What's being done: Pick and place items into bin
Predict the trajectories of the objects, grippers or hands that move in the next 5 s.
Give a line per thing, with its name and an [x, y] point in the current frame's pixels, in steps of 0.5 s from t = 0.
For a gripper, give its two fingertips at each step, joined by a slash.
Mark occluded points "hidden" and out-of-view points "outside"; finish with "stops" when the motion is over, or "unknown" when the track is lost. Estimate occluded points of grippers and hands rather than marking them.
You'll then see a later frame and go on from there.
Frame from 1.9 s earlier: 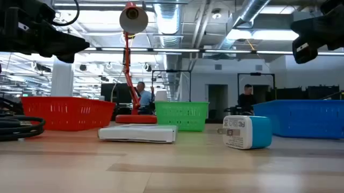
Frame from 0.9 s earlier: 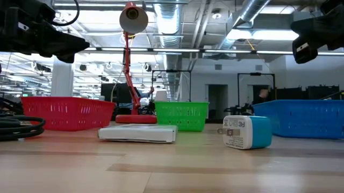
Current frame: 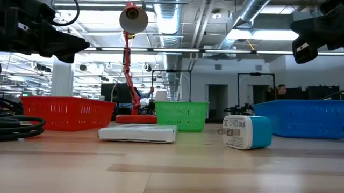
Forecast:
robot's left gripper: [88, 45]/[85, 42] [88, 45]/[85, 42] [88, 45]/[85, 42] [88, 45]/[85, 42] [88, 45]/[85, 41] [87, 45]/[83, 39] [88, 46]/[85, 40] [93, 51]/[93, 46] stops
robot's right gripper: [291, 26]/[291, 26] [291, 26]/[291, 26] [291, 26]/[291, 26] [291, 26]/[291, 26] [292, 26]/[292, 26] [291, 26]/[291, 26] [290, 21]/[290, 21] [292, 14]/[292, 14] outside outside outside

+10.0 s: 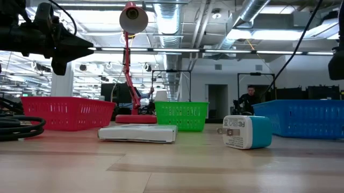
hot pink power adapter: hidden hidden hidden [312, 74] [288, 97] [290, 118] [291, 126] stops
robot's left gripper: [93, 51]/[93, 47] [93, 51]/[93, 47] [93, 51]/[93, 47] [93, 51]/[93, 47] [93, 51]/[93, 47] [93, 51]/[93, 47] [93, 51]/[93, 47] [93, 51]/[93, 47] [92, 54]/[93, 51] [85, 7]/[82, 0] outside
robot's right gripper: outside outside outside [293, 75]/[307, 71] [279, 99]/[292, 95] [280, 123]/[293, 119] [273, 121]/[286, 117] [269, 72]/[274, 70] outside outside outside/[243, 14]

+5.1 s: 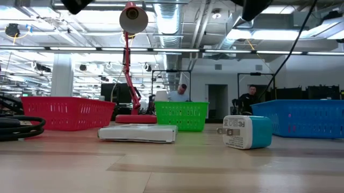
teal and white power adapter: [247, 132] [247, 132] [247, 132] [247, 132] [237, 131] [234, 131] [246, 115] [261, 95] [277, 82] [291, 82] [306, 106]
robot's left gripper: outside [92, 11]/[83, 1] [96, 15]/[86, 4] [96, 15]/[87, 4] [97, 14]/[88, 2] [97, 14]/[88, 3] [97, 15]/[87, 4] [95, 16]/[86, 4] [95, 16]/[85, 4] [92, 20]/[83, 9] [92, 20]/[83, 9]
robot's right gripper: [262, 3]/[249, 19] [247, 52]/[238, 61] [256, 49]/[242, 59] [259, 76]/[232, 87] [250, 106]/[226, 112] [243, 126]/[222, 127] [247, 136]/[233, 136] [276, 105]/[263, 106] [297, 83]/[287, 81] [311, 79]/[303, 78] [308, 109]/[302, 107]

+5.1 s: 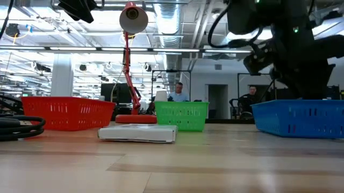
teal and white power adapter: [309, 112] [307, 116] [306, 121] [304, 126] stops
robot's left gripper: [92, 20]/[83, 9] [92, 20]/[83, 9] outside outside outside outside outside outside outside outside outside
robot's right gripper: [313, 114]/[306, 112] [305, 116]/[298, 114] [295, 74]/[291, 75] outside [189, 25]/[192, 29] [185, 27]/[188, 31] [184, 25]/[190, 32] [201, 42]/[204, 44] [193, 46]/[197, 46] [191, 51]/[195, 51] [191, 52]/[195, 52]

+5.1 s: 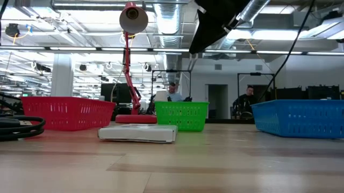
teal and white power adapter: [304, 126] [304, 126] [304, 126] [304, 126] [304, 126] [304, 126] [300, 126] [295, 126] [290, 125] stops
pale pink power adapter: hidden hidden hidden [110, 38] [194, 56] [278, 75] [292, 86] [289, 95] [285, 105] [285, 117] [283, 118]
blue plastic basket: [300, 119] [300, 119] [300, 119] [300, 119] [300, 119] [300, 119] [298, 118] [295, 117] stops
robot's left gripper: outside outside outside [157, 24]/[165, 8] [234, 35]/[240, 21] [303, 67]/[317, 57] [286, 85]/[299, 82] [280, 100]/[294, 98] [277, 104]/[288, 104] [283, 94]/[297, 93] [277, 37]/[287, 25]
robot's right gripper: [191, 53]/[195, 52] [196, 54]/[199, 52] [240, 43]/[246, 42] [274, 19]/[279, 22] outside outside outside outside outside outside outside

